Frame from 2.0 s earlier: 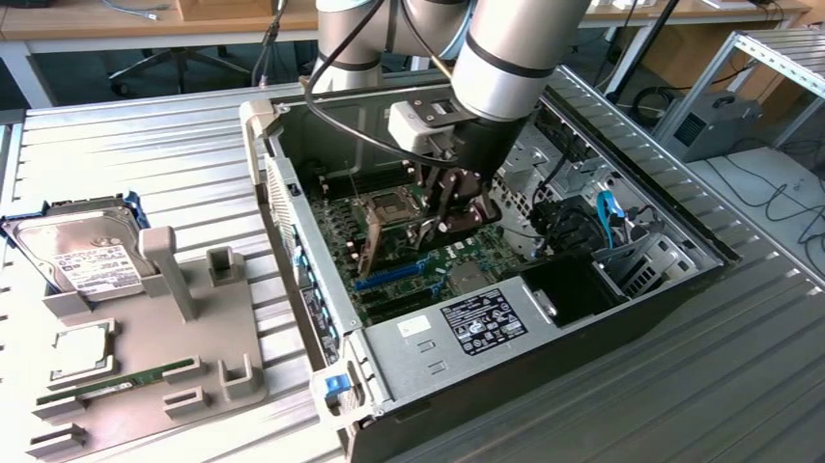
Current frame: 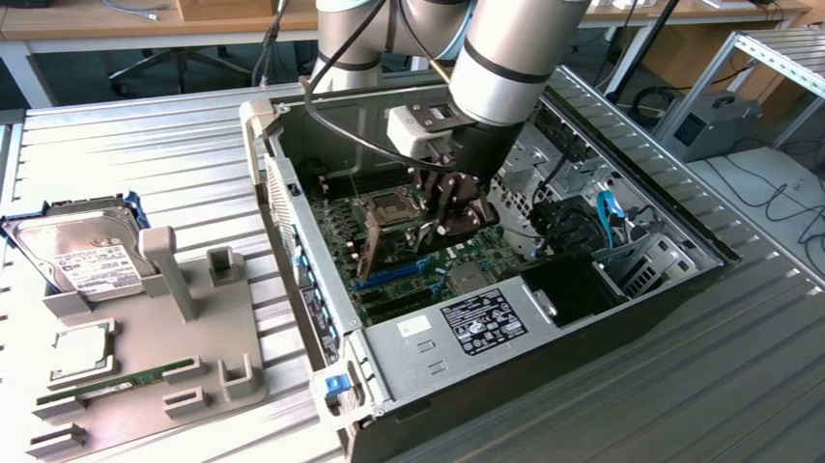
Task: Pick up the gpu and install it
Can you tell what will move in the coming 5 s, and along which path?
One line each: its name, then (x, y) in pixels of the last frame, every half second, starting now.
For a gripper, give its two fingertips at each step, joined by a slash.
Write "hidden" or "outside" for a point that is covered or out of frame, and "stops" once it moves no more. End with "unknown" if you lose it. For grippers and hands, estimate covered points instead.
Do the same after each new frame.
graphics card with metal bracket: (424, 238) (424, 238) (423, 239) (422, 240) (421, 241) (420, 242) (419, 243) (417, 244) (413, 245) (407, 246) (403, 247)
gripper: (429, 227)/(436, 237) (428, 228)/(435, 238) (428, 229)/(435, 239) (428, 230)/(434, 240) (427, 231)/(434, 241) (426, 232)/(433, 242) (426, 233)/(432, 243) (425, 234)/(432, 244) (419, 237)/(426, 248) (415, 239)/(421, 249) (412, 239)/(418, 250)

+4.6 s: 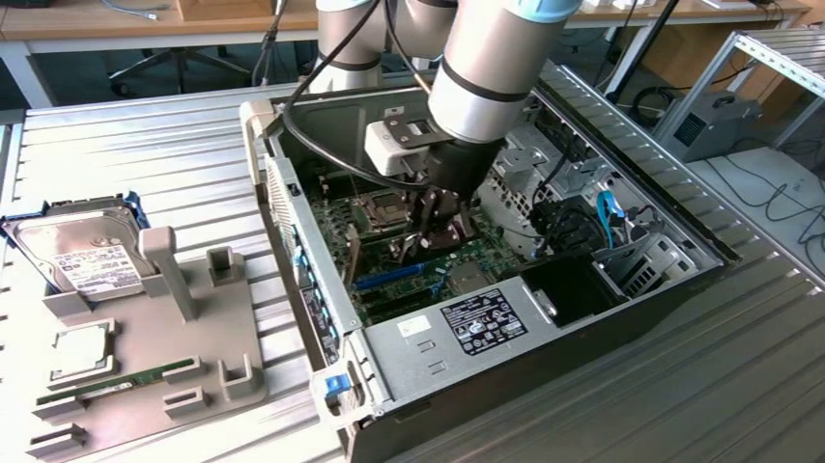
graphics card with metal bracket: (406, 246) (402, 247) (398, 249) (395, 250) (392, 252) stops
gripper: (414, 239)/(421, 249) (412, 240)/(417, 250) (405, 242)/(411, 253) (402, 244)/(408, 255) (401, 246)/(406, 256) (399, 246)/(405, 257) (394, 250)/(400, 261) stops

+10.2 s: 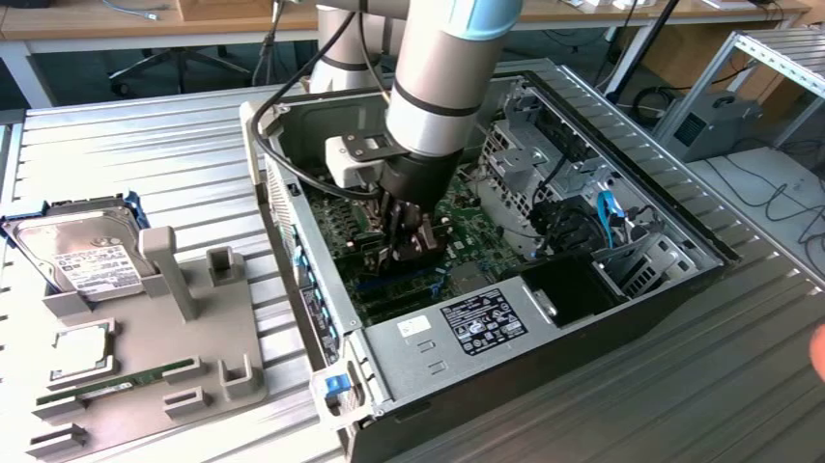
gripper: (389, 253)/(395, 263) (389, 254)/(394, 264) (388, 252)/(395, 267) (387, 250)/(397, 269) (388, 241)/(398, 260) (389, 228)/(400, 248) (394, 230)/(399, 239) (404, 232)/(404, 232) stops

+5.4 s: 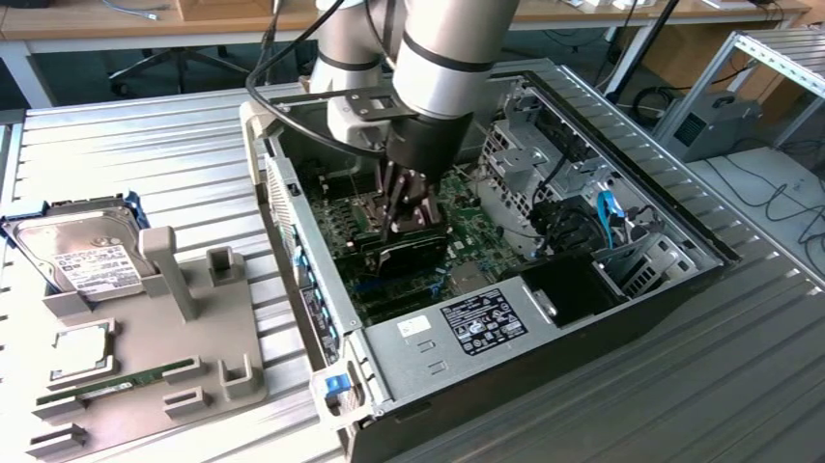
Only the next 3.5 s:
gripper: (393, 236)/(394, 236) (389, 242)/(389, 243) (385, 248)/(385, 249) (382, 251)/(383, 252) (382, 248)/(383, 248) (385, 240)/(385, 241) (391, 236)/(391, 236) (400, 232)/(400, 232)

